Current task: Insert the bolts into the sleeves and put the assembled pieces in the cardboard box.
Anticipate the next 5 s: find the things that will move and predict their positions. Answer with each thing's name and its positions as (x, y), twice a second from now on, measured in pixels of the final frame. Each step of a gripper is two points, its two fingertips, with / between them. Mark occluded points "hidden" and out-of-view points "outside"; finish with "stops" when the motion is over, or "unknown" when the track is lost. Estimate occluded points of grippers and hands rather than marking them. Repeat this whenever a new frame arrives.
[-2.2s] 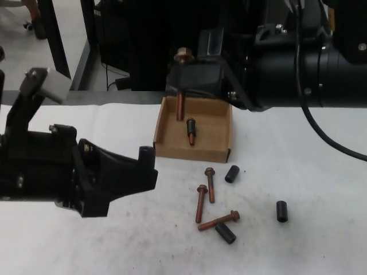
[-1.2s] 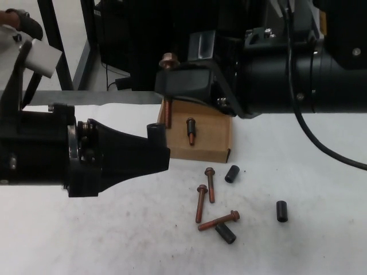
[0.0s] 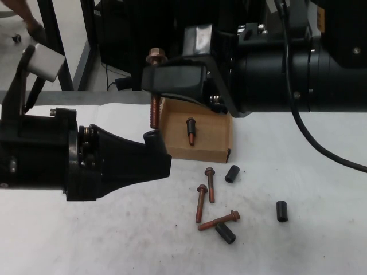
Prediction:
copper bolt: (155, 88) (156, 96) (156, 99) (157, 105) (157, 115) (160, 122) (162, 116) (153, 129) (159, 126) (182, 116) (192, 127)
black sleeve: (156, 146) (157, 152) (159, 154) (161, 155) (163, 158) (161, 147) (162, 141) (153, 129) (159, 117) (183, 109) (192, 122)
robot's left gripper: (158, 158)/(164, 164) (158, 159)/(164, 164) (158, 163)/(164, 167) (161, 165)/(166, 170) (161, 168)/(166, 172) (157, 159)/(163, 162) (158, 152)/(163, 156) (152, 141)/(159, 146) (152, 124)/(161, 127) (187, 118)/(195, 118) (189, 132)/(197, 131)
robot's right gripper: (150, 80)/(156, 84) (149, 89)/(155, 92) (150, 94)/(157, 96) (150, 98)/(156, 100) (150, 111)/(156, 111) (155, 117)/(161, 117) (157, 114)/(163, 114) (150, 121)/(171, 122) (210, 124)/(229, 125) (319, 175)/(331, 171) (327, 173)/(327, 172)

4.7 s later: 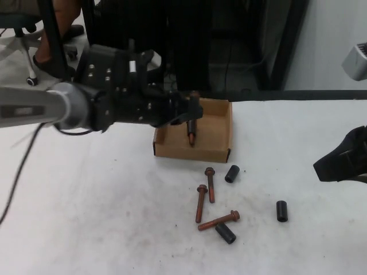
copper bolt: (193, 112) (190, 131) (190, 138) (194, 139) stops
black sleeve: (194, 107) (191, 126) (191, 133) (194, 135) stops
copper bolt with black sleeve: (191, 131) (193, 131) (203, 133) (210, 135) (208, 135) (205, 134) stops
robot's left gripper: (195, 113)/(203, 113) (184, 134)/(193, 133) (185, 124)/(201, 120) (161, 120)/(173, 121) (116, 156)/(129, 157) (81, 185)/(96, 186) (87, 189)/(101, 190) (87, 189)/(100, 191) (87, 189)/(100, 191) (90, 177)/(104, 178) (91, 174)/(104, 175)
robot's right gripper: (326, 173)/(327, 172) (327, 173)/(327, 172) (326, 173)/(327, 173) (331, 181)/(331, 181) (343, 200)/(343, 200) (341, 198)/(341, 198) (286, 207)/(310, 211) (272, 216)/(294, 218) (275, 215)/(297, 216) (273, 217)/(294, 218) (273, 215)/(291, 217)

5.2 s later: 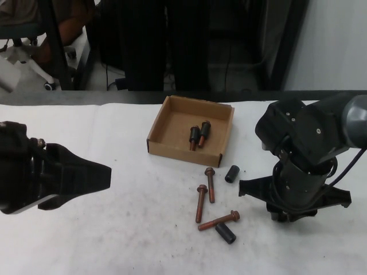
black sleeve: (282, 211) (283, 212) (296, 193) hidden hidden hidden hidden hidden hidden hidden hidden
copper bolt: (201, 203) (201, 203) (201, 203) (201, 203) (201, 203) (201, 203) (201, 203) (200, 199) (198, 180) (195, 160) (187, 145)
robot's left gripper: (91, 174)/(104, 175) (91, 174)/(104, 175) (89, 143)/(103, 145) (167, 196)/(180, 195) (199, 182)/(215, 181) (195, 194)/(211, 195) (196, 198)/(211, 199) (195, 199)/(209, 199) (198, 199)/(203, 200) (197, 163)/(203, 164) (183, 102)/(191, 103)
robot's right gripper: (275, 217)/(293, 219) (278, 218)/(292, 219) (294, 196)/(309, 195) outside outside outside outside outside outside outside (356, 178)/outside

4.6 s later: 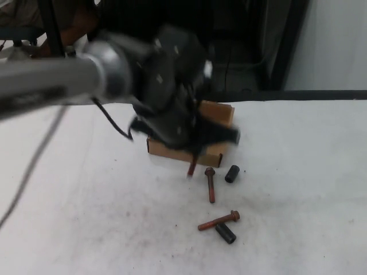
black sleeve: hidden hidden (248, 166) (180, 155) (162, 153) (159, 145) (159, 137) (159, 130) (160, 122) (159, 119) (159, 116)
copper bolt: (195, 156) (185, 143) (175, 129) (154, 105) (156, 101) (156, 99) (155, 94) (154, 92) (156, 105) (158, 113) (159, 128)
robot's left gripper: (201, 138)/(207, 138) (178, 108)/(185, 109) (176, 114)/(181, 115) (152, 85)/(155, 86) (159, 86)/(162, 86) (159, 85)/(162, 85) (158, 81)/(161, 82) (155, 82)/(159, 82) (154, 98)/(158, 98) (148, 104)/(164, 105) (149, 108)/(165, 105)
robot's right gripper: outside (340, 182)/(352, 176) (239, 176)/(249, 171) (167, 166)/(177, 162) (157, 162)/(167, 157) (154, 153)/(164, 149) (156, 146)/(166, 142) (155, 136)/(166, 133) (157, 125)/(168, 121) stops

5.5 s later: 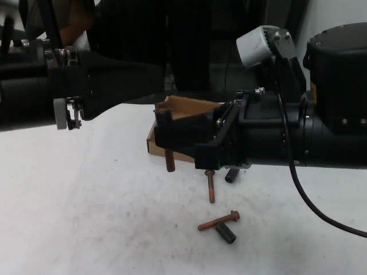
black sleeve: (166, 126) (171, 118) (176, 110) (180, 112) (183, 127) (183, 130) stops
copper bolt: (166, 136) (171, 126) (176, 117) (181, 117) (184, 132) (185, 135) stops
robot's left gripper: (143, 84)/(157, 80) (74, 115)/(88, 105) (30, 149)/(49, 144) (30, 150)/(49, 145) (27, 149)/(47, 145) (9, 137)/(33, 132) (7, 129)/(31, 125) stops
robot's right gripper: (161, 137)/(171, 132) (197, 112)/(208, 110) (188, 91)/(198, 93) (182, 121)/(191, 122) (181, 131)/(200, 132) (212, 98)/(234, 93) (275, 159)/(297, 151) (342, 224)/(366, 215) (293, 233)/(317, 226) (241, 215)/(261, 207) (216, 239)/(234, 229)

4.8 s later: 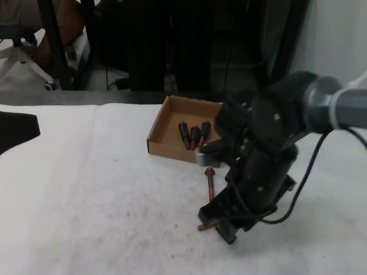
robot's left gripper: (7, 129)/(31, 125) (7, 129)/(31, 125) (7, 129)/(31, 125) (6, 129)/(31, 124) (6, 129)/(31, 124) (61, 149)/(84, 158) (168, 196)/(185, 217) (199, 174)/(209, 196) (223, 194)/(231, 216) (223, 201)/(230, 223) (222, 210)/(229, 231)
robot's right gripper: (229, 236)/(247, 227) (221, 240)/(239, 228) (222, 247)/(239, 235) (222, 243)/(233, 235) (227, 241)/(236, 234) (243, 217)/(254, 208) (314, 237)/(327, 228) (330, 236)/(344, 228) stops

